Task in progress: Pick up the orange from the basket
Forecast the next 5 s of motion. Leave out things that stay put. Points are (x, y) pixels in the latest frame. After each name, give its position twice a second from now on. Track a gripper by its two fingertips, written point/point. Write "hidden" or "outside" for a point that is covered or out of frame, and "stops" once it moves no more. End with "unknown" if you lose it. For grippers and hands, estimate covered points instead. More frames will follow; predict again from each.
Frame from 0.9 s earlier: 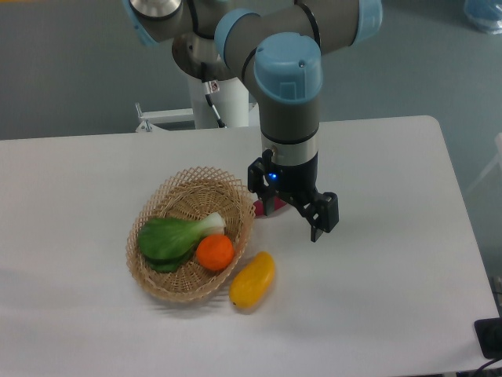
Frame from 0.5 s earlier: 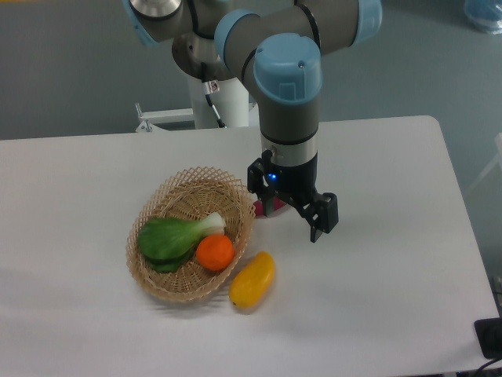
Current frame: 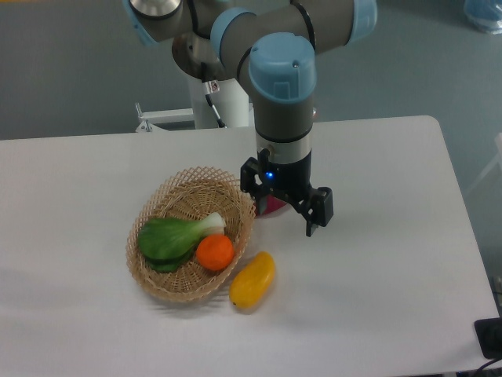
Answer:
orange: (215, 252) (215, 252) (215, 252) (215, 252) (215, 252) (215, 252) (215, 252) (216, 254) (217, 257) (218, 261) (240, 265)
gripper: (310, 234)/(266, 212) (274, 217)/(226, 211) (238, 242)/(195, 228) (222, 255)/(185, 234) (225, 258)/(191, 235) (230, 261)/(196, 238) (231, 264)/(197, 241) (228, 261)/(199, 241) (221, 258)/(205, 246) (226, 256)/(210, 246) (255, 273)/(236, 261)

